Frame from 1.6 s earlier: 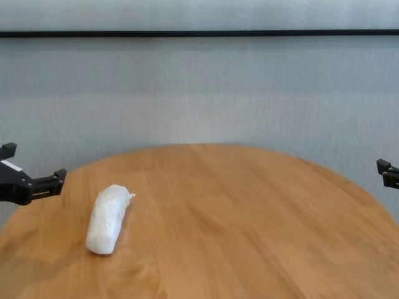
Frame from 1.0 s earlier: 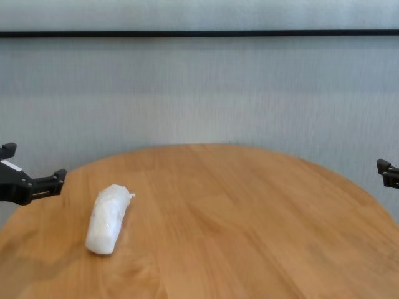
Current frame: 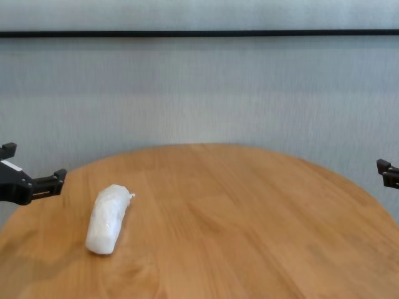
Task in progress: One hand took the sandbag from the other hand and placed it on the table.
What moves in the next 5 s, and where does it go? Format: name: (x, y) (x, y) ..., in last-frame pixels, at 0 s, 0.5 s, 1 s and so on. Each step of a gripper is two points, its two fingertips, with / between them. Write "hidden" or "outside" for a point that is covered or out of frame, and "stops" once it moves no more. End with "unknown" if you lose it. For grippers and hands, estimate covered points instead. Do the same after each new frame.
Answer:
robot's left gripper: (19, 141)/(65, 165) (19, 141)/(65, 165) (19, 141)/(65, 165) (17, 140)/(64, 164) (19, 141)/(65, 160) (48, 165)/(92, 176) (70, 188)/(115, 198) (76, 197)/(120, 210) (80, 204)/(123, 218) (80, 213)/(122, 228) (77, 214)/(119, 231)

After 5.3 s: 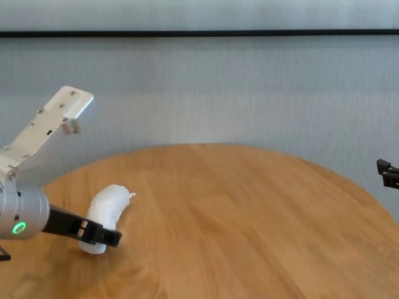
robot's left gripper: (77, 218)/(119, 235) (78, 225)/(118, 242) (80, 226)/(116, 242) (83, 228)/(113, 240) (85, 229)/(110, 240) (86, 229)/(108, 239) (87, 230)/(107, 238) stops

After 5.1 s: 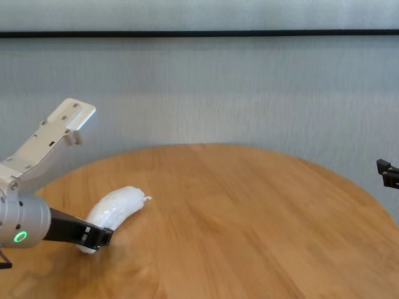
white plastic-wrapped sandbag: (110, 217) (109, 210) (119, 188) (139, 163) (175, 129) (204, 111) (228, 100) (234, 105) (239, 103) stops
robot's left gripper: (90, 227)/(106, 234) (93, 216)/(110, 223) (102, 199)/(118, 205) (122, 171)/(138, 178) (151, 138)/(167, 148) (179, 114)/(195, 126) (204, 106)/(219, 119) (210, 106)/(224, 121) (213, 105)/(226, 120) stops

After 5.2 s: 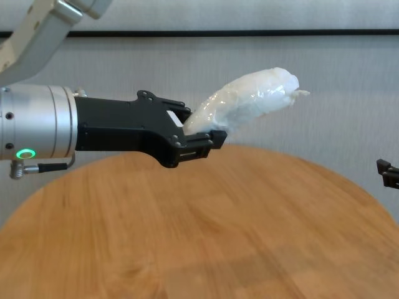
robot's right gripper: (376, 165)/outside (374, 164)/outside (364, 154)/outside (358, 138)/outside (355, 121)/(393, 117) (357, 107)/(381, 115) (331, 98)/(343, 120) (300, 87)/(306, 118) (273, 81)/(277, 115) (258, 73)/(263, 109) (249, 68)/(254, 105)

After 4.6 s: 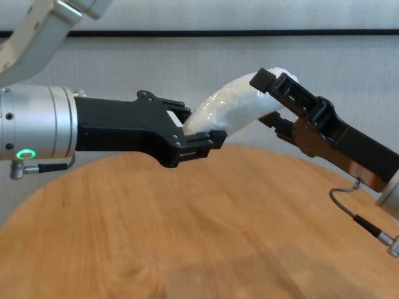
robot's right gripper: (256, 71)/(261, 107) (248, 68)/(253, 105) (240, 69)/(246, 106) (236, 68)/(241, 105) (236, 67)/(241, 105) (238, 68)/(243, 106) (239, 72)/(244, 110) (238, 73)/(243, 109) (238, 78)/(242, 105) (239, 81)/(242, 102) (239, 81)/(242, 102)

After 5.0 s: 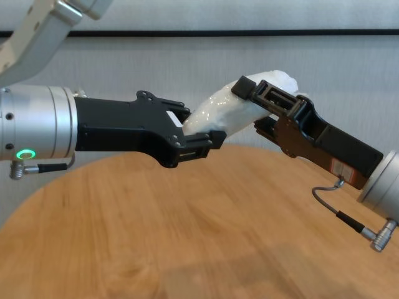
white plastic-wrapped sandbag: (238, 106) (238, 106) (239, 106) (240, 107) (241, 107) (241, 108) (243, 110) (253, 108) (271, 107) (290, 109) (307, 113)
robot's left gripper: (214, 106)/(227, 121) (214, 106)/(227, 121) (214, 106)/(227, 121) (214, 106)/(227, 121) (213, 105)/(228, 122) (210, 100)/(232, 127) (205, 96)/(236, 133) (204, 95)/(237, 134) (204, 95)/(237, 134) (190, 89)/(225, 125) (161, 83)/(201, 112)
robot's right gripper: (239, 81)/(242, 102) (239, 81)/(242, 102) (241, 80)/(243, 102) (243, 80)/(245, 102) (244, 80)/(245, 102) (244, 81)/(246, 103) (248, 83)/(249, 105) (258, 81)/(260, 103) (274, 78)/(279, 100) (292, 83)/(297, 103) (306, 87)/(313, 105)

